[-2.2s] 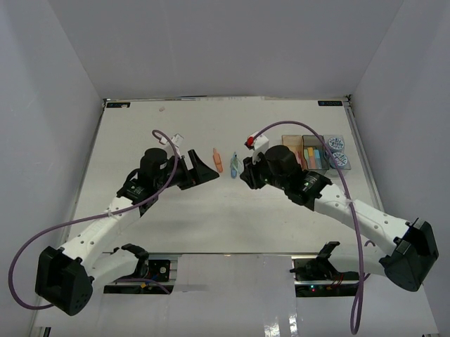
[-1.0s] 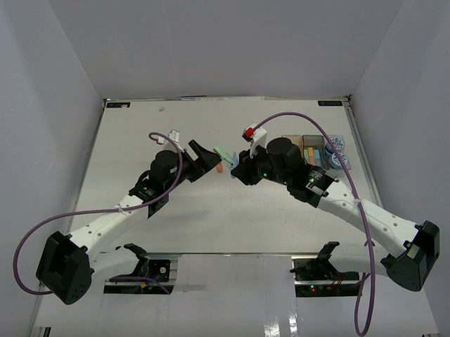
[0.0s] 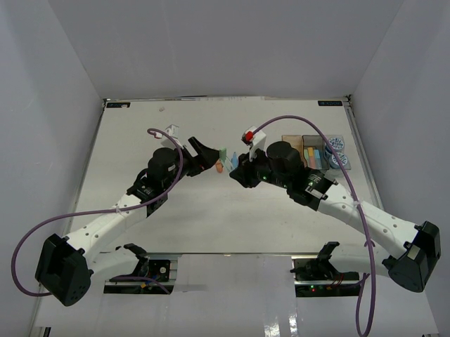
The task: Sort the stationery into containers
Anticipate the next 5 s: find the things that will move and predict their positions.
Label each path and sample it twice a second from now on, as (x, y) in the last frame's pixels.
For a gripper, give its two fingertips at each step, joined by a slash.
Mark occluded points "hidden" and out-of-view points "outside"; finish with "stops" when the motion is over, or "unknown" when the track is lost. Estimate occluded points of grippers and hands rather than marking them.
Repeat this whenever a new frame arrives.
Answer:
robot's left gripper: (205, 159)/(221, 152) (207, 160)/(222, 153) (208, 160)/(222, 153) (205, 165)/(221, 159) (201, 158)/(218, 153) (199, 155)/(216, 150) (199, 154)/(216, 149) (199, 153)/(216, 147) (199, 150)/(216, 145) (198, 151)/(216, 146) (192, 156)/(212, 153)
robot's right gripper: (230, 173)/(235, 170) (231, 173)/(235, 169) (231, 173)/(235, 170) (230, 167)/(234, 163) (228, 168)/(232, 164) (228, 168)/(232, 164) (228, 169)/(232, 165) (228, 169)/(232, 165) (228, 169)/(232, 165) (228, 168)/(232, 164) (231, 163)/(235, 158)

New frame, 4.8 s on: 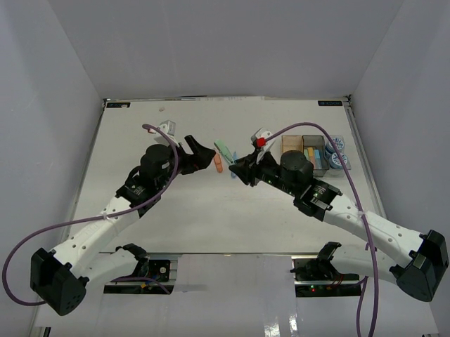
green highlighter: (225, 154) (234, 151) (236, 151) (234, 159) (234, 161) (235, 161) (234, 161) (234, 160) stops
robot's left gripper: (195, 155)/(214, 151) (192, 149)/(213, 148) (201, 145)/(221, 148) (217, 143)/(232, 147) (220, 146)/(231, 151) (224, 150)/(230, 153) (227, 152)/(230, 153) (228, 153)/(231, 154) (229, 153)/(231, 154) stops
robot's right gripper: (230, 165)/(234, 161) (234, 160)/(239, 156) (236, 155)/(241, 150) (236, 166)/(240, 160) (235, 167)/(239, 162) (235, 166)/(238, 160) (234, 166)/(238, 160) (235, 166)/(238, 160) stops

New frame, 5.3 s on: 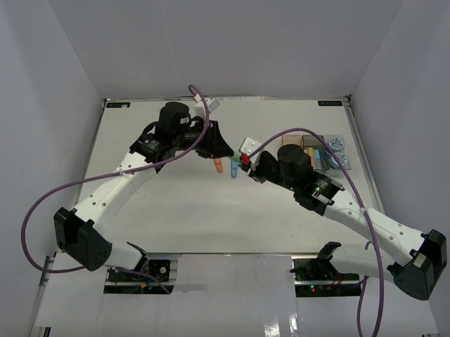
green highlighter: (236, 157) (234, 156) (272, 139) hidden hidden (286, 158) stops
robot's left gripper: (231, 153)/(235, 154) (212, 121)/(232, 127) (181, 119)/(206, 123) (164, 147)/(187, 147) (162, 146)/(185, 146) (162, 148)/(185, 147) stops
robot's right gripper: (238, 163)/(241, 157) (237, 161)/(240, 155) (275, 149)/(280, 146) (289, 151)/(294, 150) (287, 156)/(300, 156) (245, 159)/(259, 156) (228, 171)/(241, 169) (229, 173)/(240, 171) (230, 173)/(239, 173) (232, 174)/(238, 174) (239, 182)/(244, 181)

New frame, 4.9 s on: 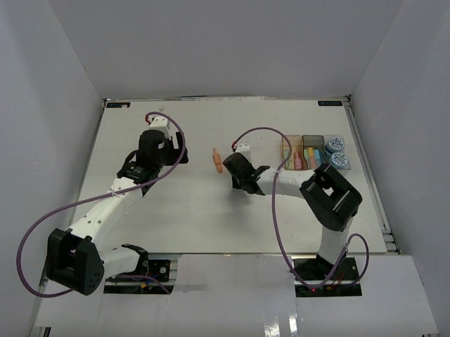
blue highlighter: hidden (231, 157) (227, 148) (221, 145) (213, 146) (210, 146) (209, 146) (208, 145) (209, 145) (209, 145) (212, 147)
robot's left gripper: (163, 150)/(186, 150) (179, 158)/(200, 157) (194, 169)/(210, 163) (200, 165)/(213, 156) (201, 161)/(213, 150) (197, 159)/(210, 148) (195, 155)/(207, 144) (194, 151)/(206, 142) (194, 151)/(206, 141) (193, 148)/(206, 139) (193, 147)/(206, 139)
robot's right gripper: (237, 180)/(242, 179) (237, 169)/(242, 167) (233, 166)/(237, 163) (224, 154)/(228, 150) (219, 159)/(223, 155) stops

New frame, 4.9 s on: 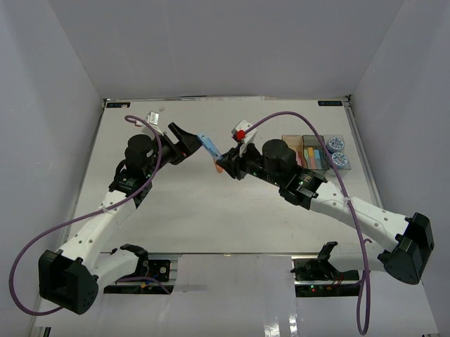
blue highlighter: (210, 147) (218, 149) (224, 150) (219, 149) (217, 147) (216, 144) (215, 141) (217, 140) (223, 146) (237, 152) hidden
robot's left gripper: (193, 147)/(206, 139) (190, 147)/(205, 140) (184, 127)/(202, 131) (200, 136)/(213, 139) (204, 138)/(210, 141) (208, 140)/(211, 141) (208, 137)/(211, 138) (213, 137)/(216, 138) (214, 139)/(221, 142) (200, 123)/(217, 129) (175, 144)/(197, 145)
robot's right gripper: (217, 160)/(221, 156) (218, 156)/(222, 152) (229, 158)/(233, 153) (223, 156)/(227, 151) (220, 152)/(223, 147) (219, 151)/(222, 146) (218, 147)/(221, 141) (222, 147)/(225, 141) (220, 144)/(223, 139) (244, 161)/(248, 157) (290, 146)/(295, 146)

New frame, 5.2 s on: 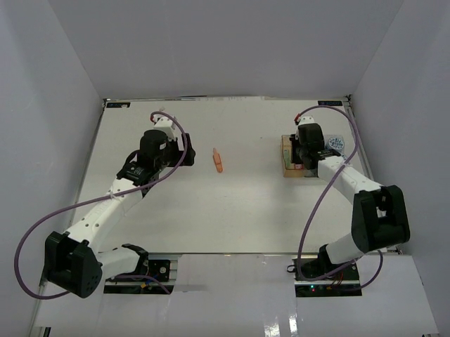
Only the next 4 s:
orange highlighter: (217, 161) (217, 161) (217, 161) hidden hidden hidden (219, 148) (215, 150) (210, 153)
robot's left gripper: (171, 151)/(194, 152) (166, 151)/(189, 151) (161, 149)/(184, 148) (155, 148)/(178, 145) (154, 148)/(177, 145) (154, 148)/(177, 145) (167, 151)/(188, 148) (180, 157)/(198, 151) (182, 153)/(199, 145)
robot's right gripper: (294, 155)/(299, 155) (290, 158)/(302, 157) (242, 157)/(257, 152) (214, 174)/(227, 168) (214, 170)/(224, 166) (220, 170)/(224, 169) (225, 159)/(229, 157) (219, 162)/(223, 160) (218, 165)/(221, 162)

